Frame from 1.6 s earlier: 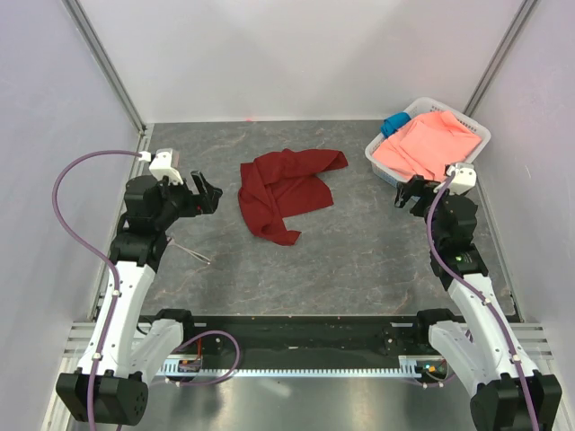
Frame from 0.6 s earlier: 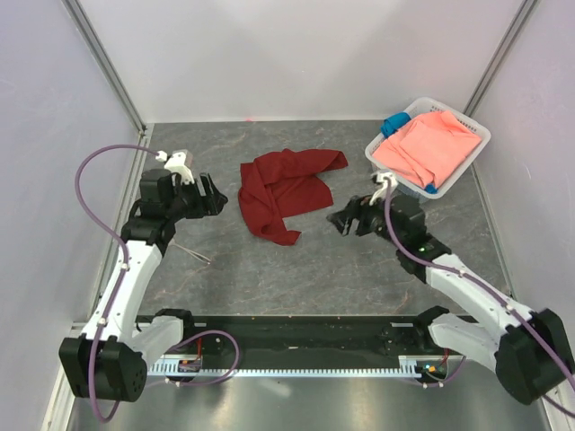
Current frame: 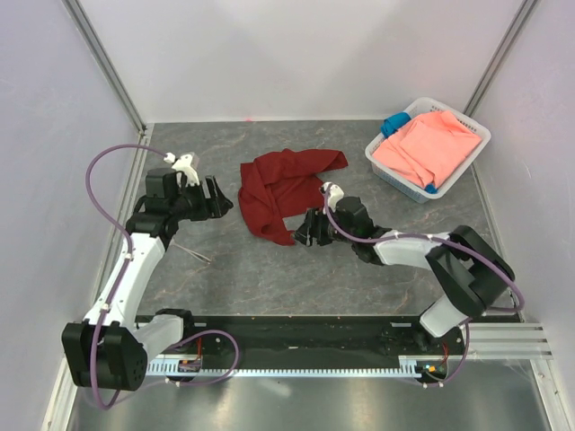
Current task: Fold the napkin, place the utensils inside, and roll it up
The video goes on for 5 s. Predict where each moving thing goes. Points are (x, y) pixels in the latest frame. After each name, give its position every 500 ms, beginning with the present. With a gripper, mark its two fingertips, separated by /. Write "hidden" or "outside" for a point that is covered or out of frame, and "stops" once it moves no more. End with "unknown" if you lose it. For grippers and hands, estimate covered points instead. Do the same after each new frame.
dark red napkin: (283, 189) (290, 192) (298, 195) (304, 198) (306, 200) (306, 200) (306, 200) (306, 200) (298, 189) (284, 169) (286, 188)
robot's left gripper: (211, 206)/(231, 204) (215, 212)/(235, 210) (227, 215)/(245, 213) (236, 219)/(254, 214) (249, 201)/(264, 198) (251, 203)/(264, 202) (245, 202)/(262, 201) (248, 201)/(253, 200) (248, 187)/(248, 187) (191, 126)/(191, 126) (161, 115)/(161, 115)
robot's right gripper: (292, 236)/(306, 233) (288, 239)/(298, 237) (307, 238)/(307, 238) (348, 244)/(348, 244) (352, 248)/(352, 248) (352, 246)/(352, 246) (351, 246)/(351, 246) (351, 244)/(351, 244) (351, 209)/(351, 209) (387, 133)/(387, 133) (413, 95)/(413, 95)

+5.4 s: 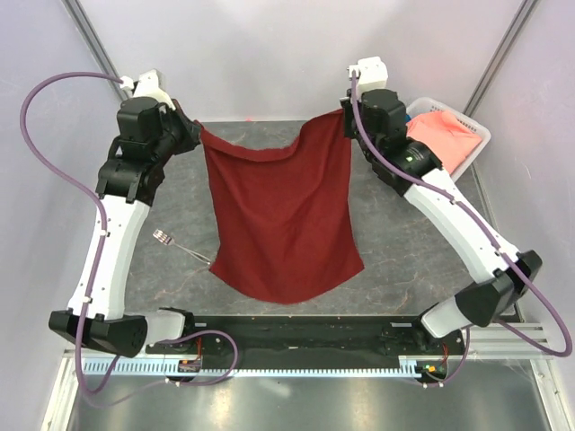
dark red napkin: (283, 215) (275, 150) (271, 179) (279, 207) (279, 213) (279, 213) (280, 213) (285, 211) (294, 209) stops
robot's left gripper: (198, 126)/(198, 126) (154, 138)/(154, 138) (140, 117)/(140, 117) (189, 144)/(199, 140) (179, 134)/(205, 123) (164, 178)/(193, 168) stops
robot's right gripper: (350, 107)/(350, 107) (385, 101)/(385, 101) (396, 74)/(396, 74) (321, 104)/(335, 100) (305, 128)/(330, 120) (258, 223)/(277, 209) (259, 246)/(279, 233) (269, 252)/(290, 240) (289, 244)/(311, 235) (257, 281)/(271, 265) (254, 303)/(262, 290)

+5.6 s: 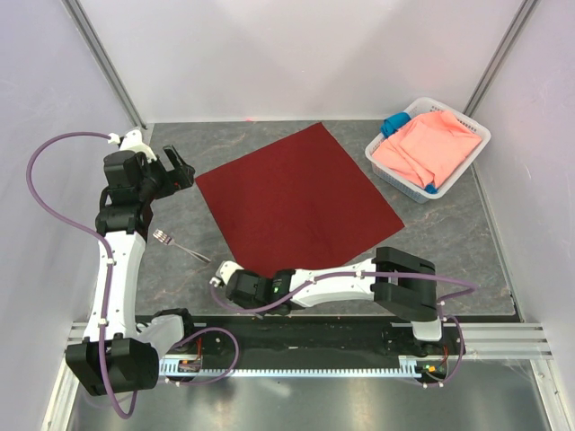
dark red napkin: (296, 210) (296, 210) (296, 210) (293, 217) (291, 217) (294, 210) (296, 202) (300, 195) (304, 191) (306, 187) (306, 186)
robot's right gripper: (254, 305)/(260, 294) (256, 306)/(260, 297) (255, 305)/(257, 302) (251, 312)/(251, 312) (250, 290)/(250, 290) (277, 228)/(277, 228) (289, 184)/(289, 184) (300, 156)/(300, 156) (308, 144)/(308, 144) (312, 136)/(312, 136) (315, 131)/(315, 131)

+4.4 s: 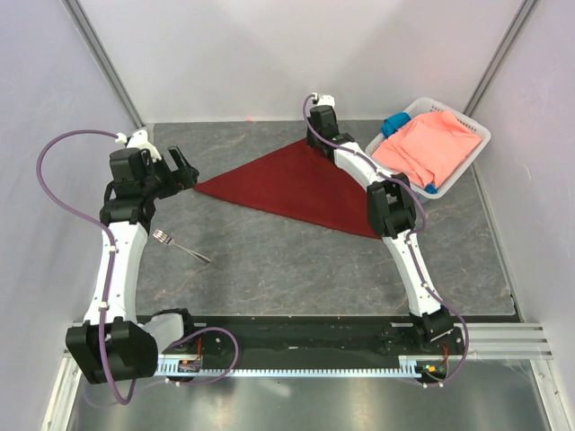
silver fork: (182, 247) (182, 247) (182, 247) (182, 247) (182, 247) (182, 247) (182, 247) (182, 247) (185, 244) (200, 245) (246, 252)
robot's left gripper: (169, 181)/(196, 172) (169, 181)/(196, 172) (171, 182)/(198, 172) (172, 182)/(199, 173) (174, 183)/(200, 174) (169, 205)/(195, 193) (171, 248)/(184, 234) (177, 257)/(184, 245) (181, 251)/(184, 246) (197, 244)/(197, 244) (252, 251)/(252, 251)
robot's right gripper: (313, 136)/(313, 136) (314, 132)/(314, 132) (315, 132)/(315, 132) (307, 132)/(320, 134) (308, 115)/(329, 115) (306, 143)/(327, 140) (308, 171)/(328, 167) (309, 176)/(328, 171) (310, 179)/(329, 174) (311, 182)/(330, 177) (302, 199)/(320, 192)

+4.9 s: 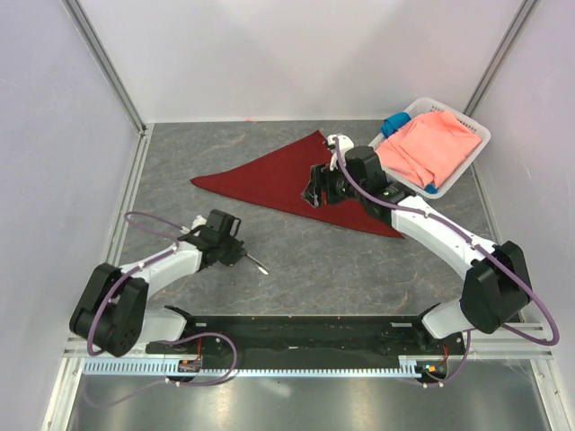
silver fork: (243, 252) (257, 251) (257, 251) (257, 250) (257, 248) (270, 231) (285, 202) (292, 191) stops
robot's left gripper: (244, 252)/(244, 252) (249, 250)/(266, 227) (186, 211)/(211, 197) (183, 209)/(210, 201) (183, 209)/(209, 201) (182, 210)/(209, 202) (183, 213)/(209, 205) stops
robot's right gripper: (303, 195)/(322, 188) (300, 211)/(319, 202) (271, 264)/(284, 246) (254, 256)/(259, 246) (257, 250)/(257, 250) (273, 237)/(273, 237) (288, 197)/(288, 197) (293, 192)/(293, 192) (295, 195)/(295, 195) (294, 197)/(298, 186) (312, 185)/(327, 175)

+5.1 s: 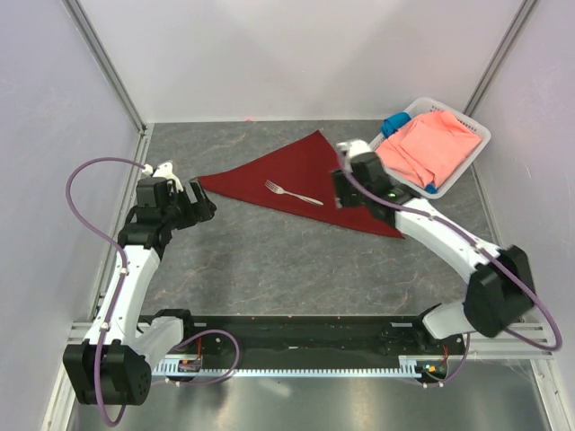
dark red napkin: (306, 185) (306, 185) (306, 185) (306, 185) (306, 185) (307, 185) (308, 186) (305, 184) (300, 182) (295, 180) (292, 179)
robot's right gripper: (337, 195)/(357, 189) (400, 227)/(409, 234) (397, 232)/(406, 239) (397, 231)/(405, 239) (398, 234)/(405, 240) (402, 234)/(404, 235) (408, 231)/(408, 231) (391, 205)/(391, 205) (347, 195)/(347, 195) (304, 186)/(304, 186) (285, 182)/(285, 182)

